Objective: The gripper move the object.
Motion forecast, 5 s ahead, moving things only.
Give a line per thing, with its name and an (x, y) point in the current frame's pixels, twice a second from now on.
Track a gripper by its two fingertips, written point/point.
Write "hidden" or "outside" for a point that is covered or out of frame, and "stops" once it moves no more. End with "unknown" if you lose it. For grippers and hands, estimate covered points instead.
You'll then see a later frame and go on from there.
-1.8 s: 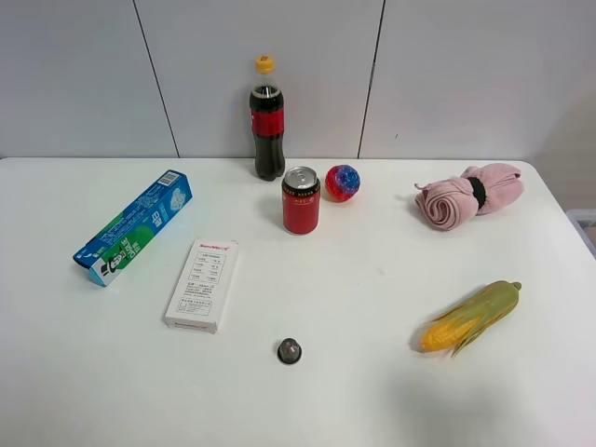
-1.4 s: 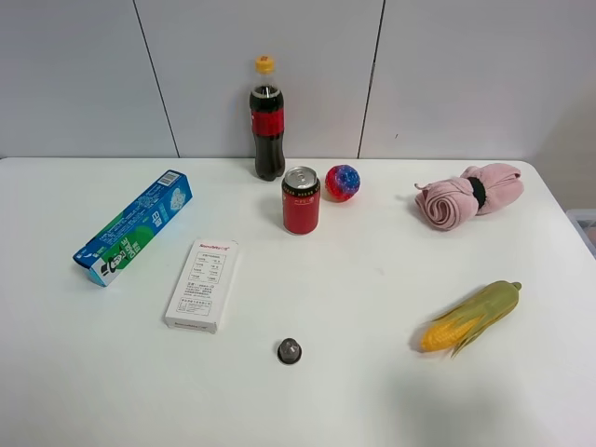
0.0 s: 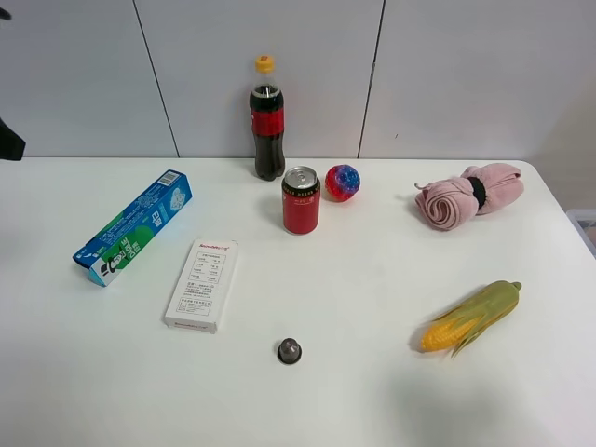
blue and green toothpaste box: (134, 227) (134, 227) (134, 227) (134, 227) (134, 227) (133, 227) (129, 218) (110, 170) (191, 130) (299, 154) (340, 205)
black robot gripper: (21, 153)/(0, 152) (104, 173)/(74, 174) (128, 206)/(103, 208) (154, 223)/(128, 218) (163, 235)/(136, 225) (159, 236)/(134, 225) (147, 226)/(128, 215) (128, 181)/(106, 169) (205, 151)/(183, 136) (312, 175)/(292, 156) (359, 219)/(340, 202)

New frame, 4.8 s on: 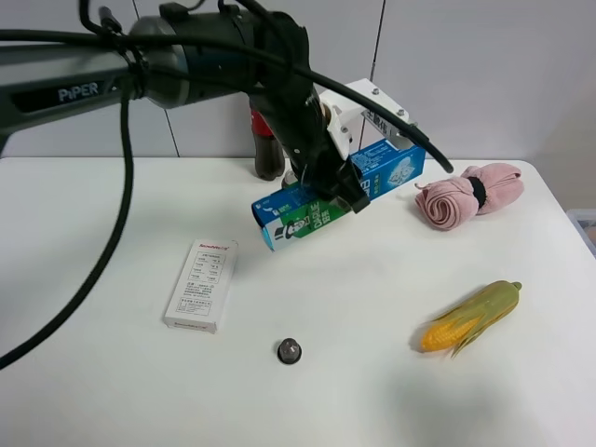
blue and green toothpaste box: (339, 191) (341, 227) (347, 254) (349, 264) (351, 270) stops
black robot gripper: (359, 206)/(339, 188) (359, 240)/(342, 224) (365, 267)/(348, 250) (367, 277)/(350, 260) (374, 283)/(343, 255) outside outside outside outside outside outside

